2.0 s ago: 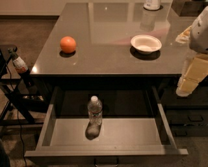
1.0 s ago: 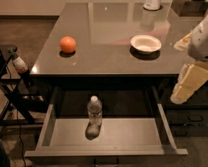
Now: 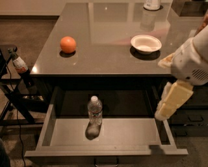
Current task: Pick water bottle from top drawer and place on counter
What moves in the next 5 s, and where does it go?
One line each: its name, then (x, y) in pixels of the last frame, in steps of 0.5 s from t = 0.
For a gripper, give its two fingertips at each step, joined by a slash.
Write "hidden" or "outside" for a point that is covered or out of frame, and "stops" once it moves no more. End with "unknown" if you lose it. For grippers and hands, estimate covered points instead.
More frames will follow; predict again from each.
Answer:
robot gripper: (160, 117)/(160, 64) (148, 121)/(151, 71) (137, 126)/(143, 78) (123, 129)/(132, 85) (113, 128)/(124, 88) (106, 128)/(119, 90) (98, 129)/(111, 92) (90, 123)/(105, 89) (85, 120)/(100, 88) (85, 113)/(95, 93) (86, 110)/(92, 96)

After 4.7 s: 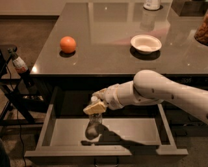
clear plastic water bottle: (95, 111) (95, 111) (94, 112) (93, 111) (91, 106) (91, 98) (91, 90) (93, 79) (99, 61) (99, 56) (98, 51)
robot gripper: (85, 111)/(93, 95) (86, 109)/(92, 97) (85, 108)/(91, 98) (83, 107)/(89, 96) (80, 102)/(86, 91) (79, 94)/(86, 83) (78, 86)/(85, 74) (79, 74)/(86, 62) (84, 55)/(92, 42) (84, 50)/(92, 37) (84, 44)/(92, 32)

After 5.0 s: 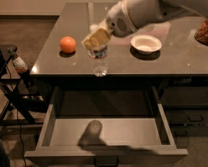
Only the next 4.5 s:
clear plastic water bottle: (98, 51) (101, 40) (103, 36) (105, 36) (106, 35) (108, 38) (109, 40) (110, 40) (111, 40) (112, 39)
robot gripper: (84, 44)/(92, 32) (89, 32)/(97, 21) (92, 27)/(99, 17) (94, 27)/(101, 17) (96, 26)/(102, 16) (99, 29)/(105, 20) (101, 30)/(107, 21) (101, 31)/(109, 22) (100, 33)/(111, 20) (100, 34)/(114, 19)

